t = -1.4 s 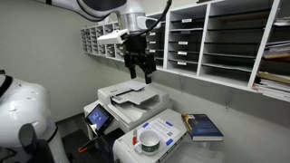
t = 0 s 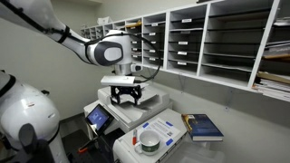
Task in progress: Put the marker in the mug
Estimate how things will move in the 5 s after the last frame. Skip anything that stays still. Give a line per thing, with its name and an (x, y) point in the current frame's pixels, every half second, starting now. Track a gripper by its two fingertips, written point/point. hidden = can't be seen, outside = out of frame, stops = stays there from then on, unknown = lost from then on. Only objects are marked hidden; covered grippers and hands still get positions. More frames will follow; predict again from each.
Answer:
marker with red cap: (135, 137) (135, 137) (135, 137) (135, 137) (135, 137) (135, 137) (134, 137) (134, 137) (135, 129) (139, 125) (148, 127)
gripper: (136, 104)/(120, 103) (137, 108)/(122, 109) (137, 108)/(122, 109) (137, 115)/(123, 117) (140, 125)/(126, 127) (141, 131)/(129, 133) (137, 134)/(131, 136) (135, 135)/(132, 136) (135, 129)/(133, 129) (140, 125)/(137, 126) (150, 127)/(148, 128)

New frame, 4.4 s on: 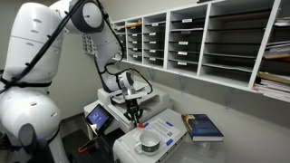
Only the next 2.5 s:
marker with red cap: (137, 125) (147, 126) (150, 131) (152, 137) (153, 141) (153, 141)
gripper: (139, 126)/(136, 126) (148, 127)/(146, 128) (153, 134)/(151, 136) (155, 133)/(149, 136) (155, 121)/(142, 125) (148, 114)/(135, 117)

